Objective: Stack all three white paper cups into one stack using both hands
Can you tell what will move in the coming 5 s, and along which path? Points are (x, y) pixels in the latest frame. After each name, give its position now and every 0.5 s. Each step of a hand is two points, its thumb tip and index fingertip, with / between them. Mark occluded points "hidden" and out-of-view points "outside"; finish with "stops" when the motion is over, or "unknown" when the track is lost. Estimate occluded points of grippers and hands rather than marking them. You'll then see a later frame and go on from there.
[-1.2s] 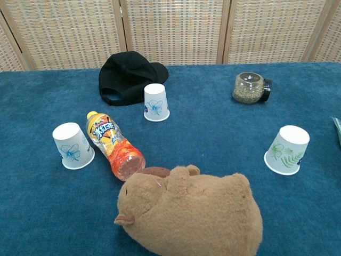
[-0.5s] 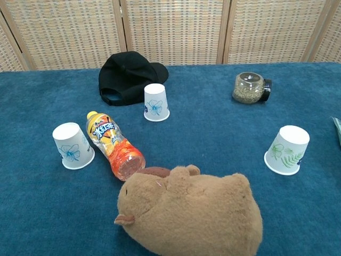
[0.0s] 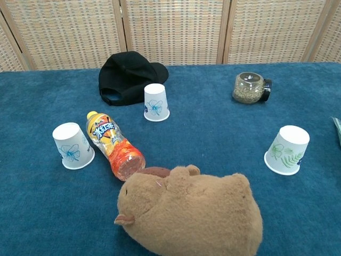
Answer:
white paper cup with blue flower: (74, 146) (74, 146) (73, 146) (73, 144) (79, 120) (116, 85) (149, 78) (156, 84) (155, 96) stops
left robot hand: outside (19, 142)/(44, 108) (48, 145)/(72, 112) (59, 149)/(77, 123) (68, 124)/(81, 100) (107, 89)/(118, 63) (143, 82)/(151, 58) (151, 82)/(160, 58) (146, 89)/(160, 47) (62, 106)/(79, 49) outside

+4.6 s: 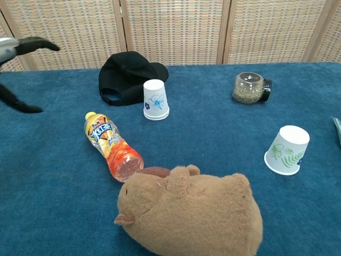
white paper cup with green leaves: (287, 150) (287, 150) (287, 150) (286, 149) (278, 136) (264, 114) (214, 98) (170, 81) (156, 71) (154, 80) (155, 91)
left robot hand: (42, 110)/(59, 50) outside outside outside outside outside outside outside (0, 140)/(3, 85) (0, 143)/(4, 88) outside
right robot hand: outside outside (329, 149)/(303, 102) (304, 153)/(282, 115) (292, 142)/(276, 108) (275, 120)/(263, 89) (222, 103)/(213, 74) (176, 85)/(170, 57) (162, 76)/(158, 48) (157, 79)/(152, 49) (177, 82)/(170, 44)

